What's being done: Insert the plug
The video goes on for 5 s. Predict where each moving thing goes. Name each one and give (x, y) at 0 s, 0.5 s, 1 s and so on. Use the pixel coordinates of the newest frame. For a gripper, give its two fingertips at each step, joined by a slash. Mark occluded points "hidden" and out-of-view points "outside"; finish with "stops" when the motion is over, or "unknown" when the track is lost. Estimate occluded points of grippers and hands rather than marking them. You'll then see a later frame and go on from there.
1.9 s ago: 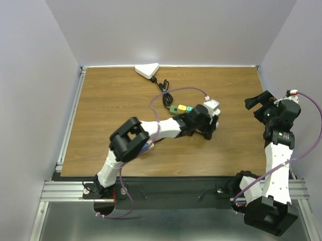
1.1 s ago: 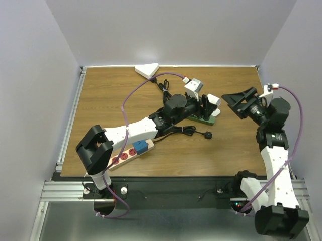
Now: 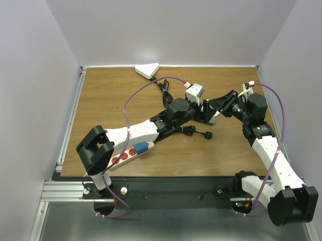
white block charger plug: (210, 107) (211, 103) (212, 107) (210, 112) (209, 115) stops
robot's left gripper: (204, 104)/(215, 110) (165, 101)/(181, 105) (132, 98)/(148, 98) (132, 100)/(148, 100) stops
robot's right gripper: (209, 100)/(212, 103) (210, 91)/(214, 93) (210, 106)/(215, 108) (206, 111)/(211, 113) (206, 112)/(211, 113) (206, 114)/(211, 114) (206, 116)/(211, 117) (206, 116)/(211, 117) (205, 114)/(210, 115) stops

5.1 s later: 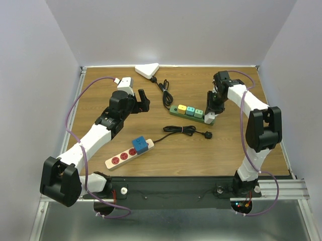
robot's right gripper: (207, 114)/(212, 115) (207, 114)/(212, 115) (206, 114)/(212, 115) (206, 113)/(211, 114) (206, 112)/(211, 113) (206, 113)/(212, 114) (206, 114)/(212, 114) (206, 113)/(211, 114) (206, 114)/(212, 115) (207, 107)/(223, 108) (220, 105)/(235, 107)

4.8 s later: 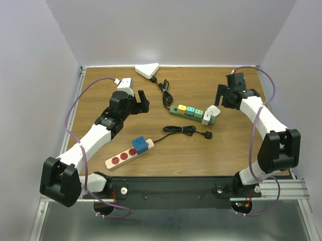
flat white square plug adapter: (214, 111) (214, 111) (214, 111) (213, 109) (208, 107) (189, 101) (178, 96) stops
robot's right gripper: (219, 104)/(235, 107) (216, 112)/(231, 112) (215, 112)/(229, 111) (213, 110)/(227, 108) (210, 108)/(222, 105) (212, 106)/(215, 106) (214, 110)/(214, 110) (192, 86)/(204, 83) (171, 93)/(183, 90) (173, 93)/(185, 90) (173, 96)/(185, 92)

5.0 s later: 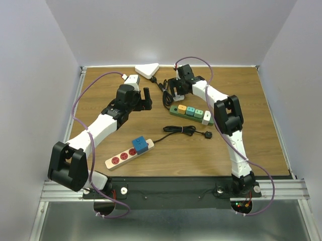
flat white square plug adapter: (178, 96) (179, 96) (180, 90) (174, 83) (166, 83) (166, 83) (165, 85) (164, 87) stops
robot's left gripper: (135, 102)/(151, 102) (136, 102)/(151, 102) (140, 101)/(155, 102) (152, 95)/(167, 97) (158, 89)/(173, 91) (158, 89)/(172, 90) (160, 90)/(173, 92) (156, 98)/(170, 100) (156, 99)/(170, 101) (157, 96)/(171, 98) (159, 95)/(171, 96)
robot's right gripper: (173, 96)/(185, 92) (173, 100)/(184, 96) (175, 91)/(185, 89) (173, 65)/(185, 67) (161, 85)/(172, 87) (159, 84)/(170, 87) (160, 86)/(170, 89) (158, 87)/(168, 89) stops

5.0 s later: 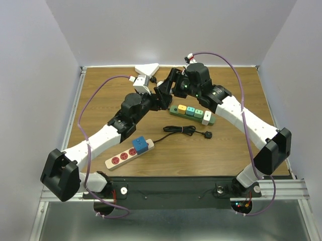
flat white square plug adapter: (164, 87) (166, 89) (173, 97) (175, 112) (175, 120) (175, 120) (175, 120) (175, 121) (178, 121) (184, 122) (187, 122)
robot's left gripper: (159, 94)/(171, 95) (168, 96)/(171, 96) (171, 101)/(173, 102) (168, 106)/(168, 106) (164, 114)/(173, 117) (164, 114)/(176, 118) (168, 115)/(181, 119) (167, 116)/(181, 121) (175, 116)/(178, 118) (170, 123)/(175, 125) (175, 119)/(188, 124)
robot's right gripper: (158, 88)/(168, 91) (160, 91)/(169, 94) (166, 93)/(177, 94) (175, 91)/(188, 90) (185, 100)/(198, 100) (187, 99)/(200, 99) (186, 103)/(199, 102) (186, 106)/(199, 106) (186, 106)/(199, 105) (189, 104)/(202, 103) (190, 106)/(204, 106)

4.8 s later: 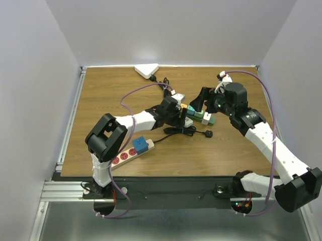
flat white square plug adapter: (187, 122) (187, 122) (187, 123) (183, 123) (184, 125) (184, 127) (183, 128) (182, 127) (182, 126) (180, 122) (178, 115)
robot's left gripper: (173, 119)/(185, 124) (178, 119)/(190, 124) (180, 121)/(189, 125) (175, 121)/(184, 128) (177, 120)/(185, 128) (178, 122)/(185, 130) (176, 123)/(184, 131) (176, 123)/(183, 132) (174, 122)/(182, 130) (172, 119)/(182, 127) (176, 115)/(186, 117)
robot's right gripper: (190, 103)/(203, 102) (192, 105)/(205, 105) (194, 105)/(207, 105) (196, 105)/(210, 105) (185, 118)/(198, 116) (180, 123)/(192, 120) (180, 123)/(193, 120) (184, 122)/(199, 119) (188, 123)/(204, 120) (192, 118)/(208, 117) (190, 111)/(205, 111)

